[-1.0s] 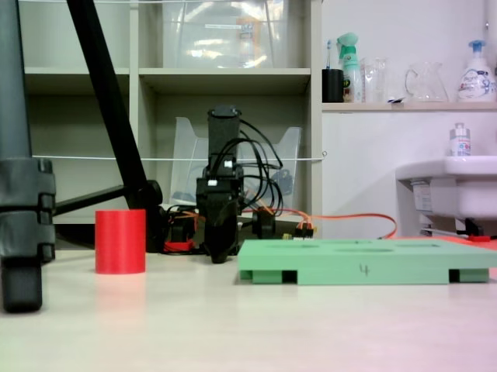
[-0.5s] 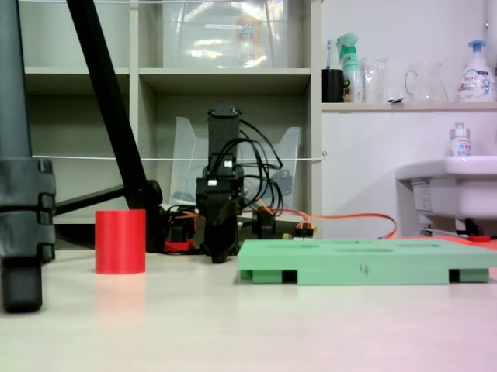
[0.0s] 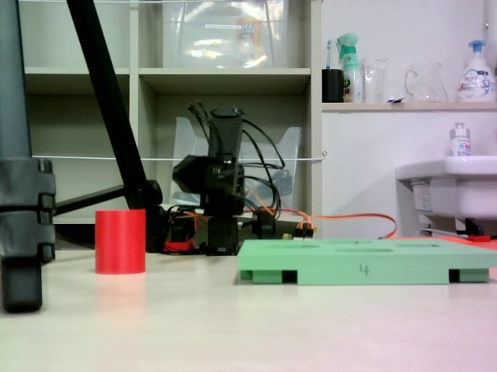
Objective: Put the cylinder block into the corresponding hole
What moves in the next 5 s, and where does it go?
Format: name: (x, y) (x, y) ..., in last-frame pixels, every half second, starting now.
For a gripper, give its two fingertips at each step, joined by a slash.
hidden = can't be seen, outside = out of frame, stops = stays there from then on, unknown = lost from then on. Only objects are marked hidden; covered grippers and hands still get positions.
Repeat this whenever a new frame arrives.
red cylinder block: (120, 241) (120, 241) (120, 241) (119, 241) (121, 241) (225, 184) (324, 184) (350, 208) (360, 215) (364, 217) (362, 222)
black robot gripper: (174, 175)/(173, 170) (154, 219)/(145, 214) (146, 231)/(121, 225) (130, 228)/(105, 226) (131, 237)/(102, 234) (226, 182)/(222, 182) (299, 182)/(358, 183) (325, 206)/(386, 207) (335, 213)/(397, 213) (339, 217)/(400, 216) (337, 222)/(397, 221)

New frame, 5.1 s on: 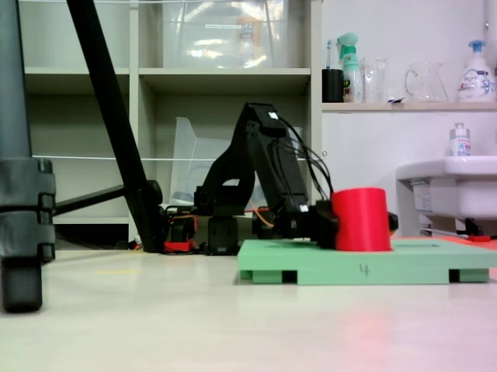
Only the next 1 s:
red cylinder block: (362, 223) (363, 243) (363, 243)
black robot gripper: (336, 223)/(397, 222) (332, 221)/(371, 218) (262, 182)/(269, 175)

